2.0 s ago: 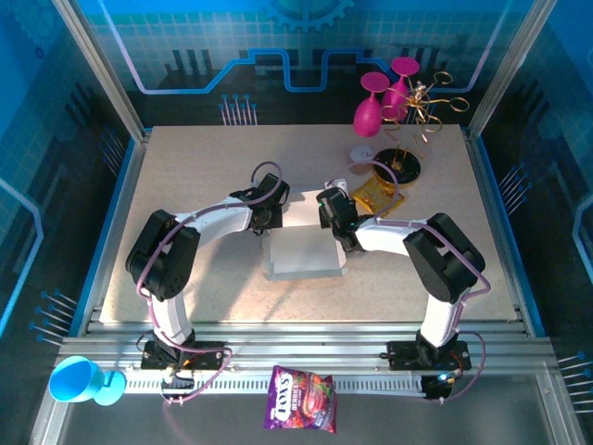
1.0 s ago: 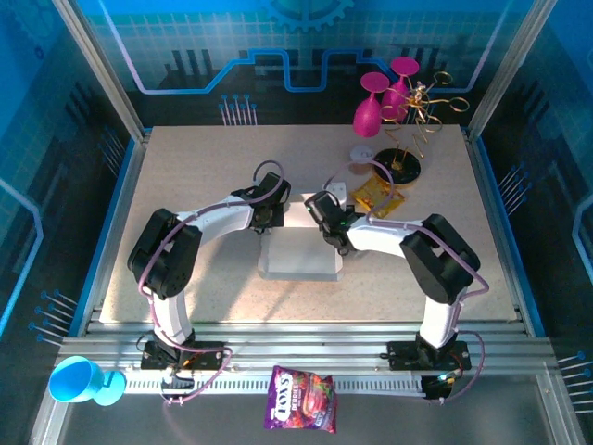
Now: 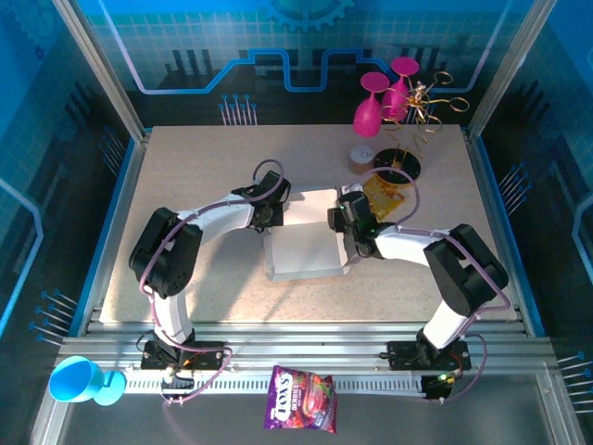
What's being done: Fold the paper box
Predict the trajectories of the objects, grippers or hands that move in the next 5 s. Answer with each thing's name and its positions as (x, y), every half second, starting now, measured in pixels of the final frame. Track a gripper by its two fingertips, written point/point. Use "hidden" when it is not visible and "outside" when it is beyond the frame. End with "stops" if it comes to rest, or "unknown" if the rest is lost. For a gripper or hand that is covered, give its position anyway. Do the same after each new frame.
white paper box: (305, 235) (305, 235) (308, 230) (309, 227) (310, 224) (311, 221) (307, 215) (310, 216) (308, 229) (305, 233) (304, 234)
robot's left gripper: (267, 218)/(267, 218) (267, 218)/(267, 218) (266, 218)/(267, 218) (258, 218)/(270, 218) (254, 211)/(270, 208) (261, 216)/(276, 213) (244, 207)/(261, 201) (212, 203)/(231, 188) (245, 211)/(265, 201) (253, 216)/(272, 206) (246, 207)/(263, 204)
robot's right gripper: (335, 212)/(351, 210) (339, 214)/(353, 213) (336, 201)/(342, 200) (338, 204)/(339, 204) (342, 203)/(343, 203) (343, 202)/(344, 202) (346, 209)/(346, 209) (337, 236)/(337, 237) (317, 259)/(317, 259) (310, 261)/(310, 261) (309, 262)/(309, 262)

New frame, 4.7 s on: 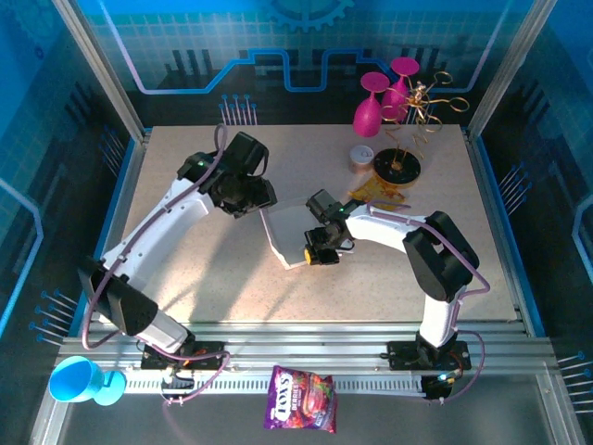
white paper box: (305, 233) (304, 234) (302, 235) (297, 231) (291, 227) (288, 224) (293, 226) (297, 228) (297, 235) stops
robot's left gripper: (251, 208)/(269, 202) (250, 207)/(261, 206) (258, 209)/(259, 209) (259, 189)/(259, 189) (279, 202)/(279, 202) (286, 194)/(286, 194) (291, 198)/(291, 198) (298, 201)/(298, 201) (299, 202)/(299, 202) (302, 205)/(302, 205) (305, 209)/(305, 209)
robot's right gripper: (309, 261)/(309, 261) (309, 262)/(309, 262) (304, 256)/(309, 270) (307, 222)/(315, 244) (339, 198)/(347, 208) (339, 184)/(346, 187) (336, 176)/(343, 183) (325, 186)/(332, 194) (324, 200)/(330, 209) (322, 204)/(328, 215) (323, 208)/(326, 216)

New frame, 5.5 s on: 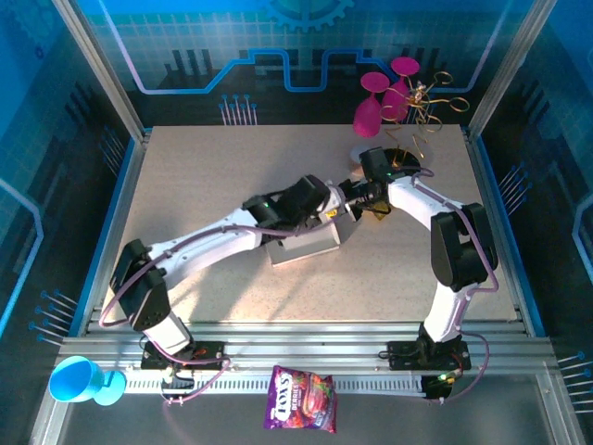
robot's left gripper: (298, 193)/(309, 213) (223, 210)/(232, 200) (249, 214)/(255, 201) (256, 220)/(262, 208) (261, 216)/(265, 204) (262, 214)/(265, 207) (263, 228)/(268, 220) (263, 238)/(270, 231) (265, 247)/(272, 241) stops
robot's right gripper: (322, 210)/(323, 211) (322, 203)/(323, 204) (322, 203)/(322, 204) (322, 203)/(322, 203) (322, 200)/(322, 201) (322, 200)/(322, 200) (324, 209)/(324, 209) (327, 221)/(327, 221) (328, 226)/(331, 229) (334, 229)/(350, 238) (332, 227)/(348, 233)

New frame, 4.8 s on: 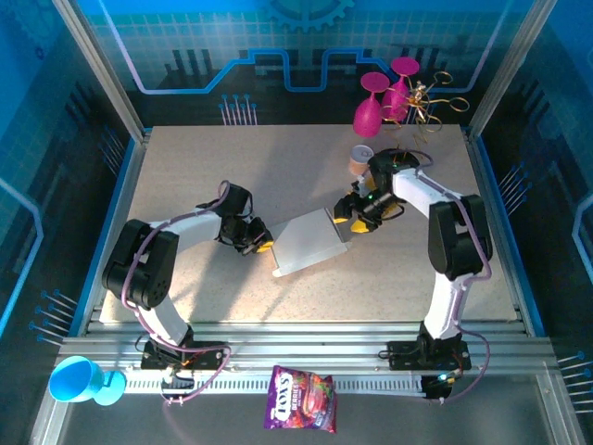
white paper box: (307, 241) (306, 241) (304, 241) (301, 239) (300, 238) (298, 234) (297, 229) (293, 222) (291, 216) (291, 221) (290, 221)
robot's left gripper: (268, 246)/(270, 245) (268, 246)/(269, 246) (266, 246)/(267, 246) (263, 247)/(263, 247) (262, 249)/(262, 249) (238, 239)/(253, 227) (235, 231)/(246, 210) (252, 245)/(254, 221) (261, 232)/(259, 209) (264, 229)/(260, 206) (270, 230)/(267, 210)
robot's right gripper: (335, 222)/(351, 230) (326, 224)/(339, 232) (324, 228)/(337, 235) (325, 221)/(337, 228) (312, 231)/(322, 237) (308, 229)/(312, 234) (312, 221)/(315, 230) (310, 215)/(312, 224) stops

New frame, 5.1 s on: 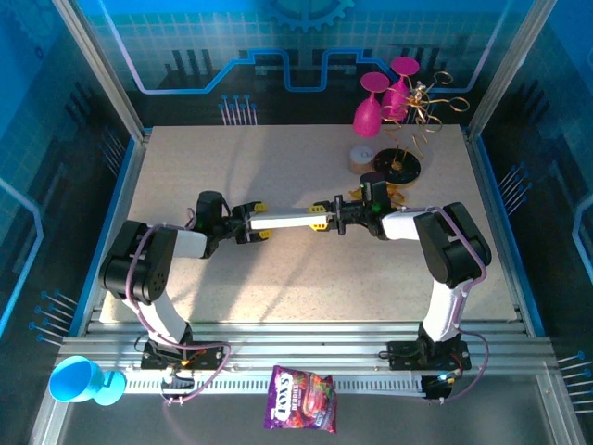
white paper box: (290, 221) (293, 221) (289, 223) (278, 233) (267, 246) stops
robot's left gripper: (271, 229)/(268, 210) (272, 224)/(271, 214) (272, 232)/(270, 223) (254, 256)/(253, 248) (243, 261)/(242, 253) stops
robot's right gripper: (307, 214)/(308, 222) (308, 215)/(309, 224) (314, 198)/(318, 222) (341, 185)/(350, 198) (319, 222)/(326, 218) (312, 230)/(319, 224) (309, 228)/(317, 220) (309, 227)/(313, 223) (309, 225)/(309, 225) stops

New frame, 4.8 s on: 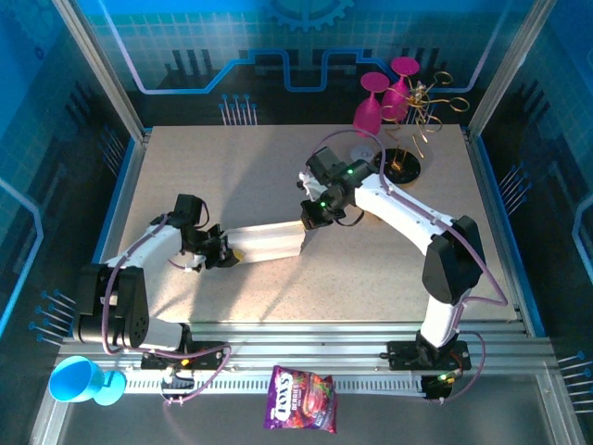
robot's left gripper: (240, 258)/(239, 250) (240, 258)/(239, 250) (240, 258)/(239, 250) (241, 259)/(240, 251) (231, 271)/(225, 240) (191, 252)/(197, 234) (207, 230)/(217, 226) (212, 233)/(223, 232) (212, 234)/(221, 233) (214, 231)/(223, 231) (218, 233)/(221, 233)

